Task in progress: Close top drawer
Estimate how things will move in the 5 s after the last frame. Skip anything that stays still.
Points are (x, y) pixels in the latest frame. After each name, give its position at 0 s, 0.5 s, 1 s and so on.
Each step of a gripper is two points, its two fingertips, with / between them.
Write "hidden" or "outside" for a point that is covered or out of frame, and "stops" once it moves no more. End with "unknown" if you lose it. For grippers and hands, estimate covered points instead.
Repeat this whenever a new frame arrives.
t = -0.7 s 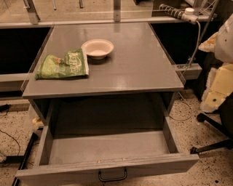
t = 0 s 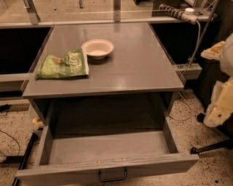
gray top drawer: (108, 141) (108, 141) (108, 141) (108, 141) (108, 141) (108, 141) (108, 141) (108, 141) (108, 141) (108, 141) (108, 135)
yellow two-finger gripper: (201, 54)/(208, 124) (195, 92)/(198, 137) (188, 120)/(189, 146) (180, 142)/(181, 153) (171, 158)/(171, 164) (161, 168)/(162, 173) (154, 173)/(155, 177) (152, 173)/(154, 178) (150, 174)/(152, 179) (149, 171)/(152, 183) (153, 159)/(149, 185)

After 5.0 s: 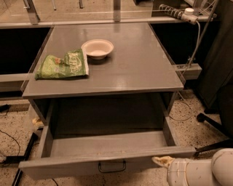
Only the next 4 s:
gray top drawer: (108, 135) (107, 124) (107, 120) (107, 118) (107, 118) (106, 114) (106, 113) (106, 111) (106, 107)
yellow two-finger gripper: (153, 159)/(149, 185) (154, 135)/(147, 174) (153, 126)/(148, 151) (150, 127)/(149, 132) (144, 132)/(144, 135) (142, 130)/(142, 133) (141, 129)/(141, 133) (142, 124)/(141, 139) (148, 110)/(142, 156)

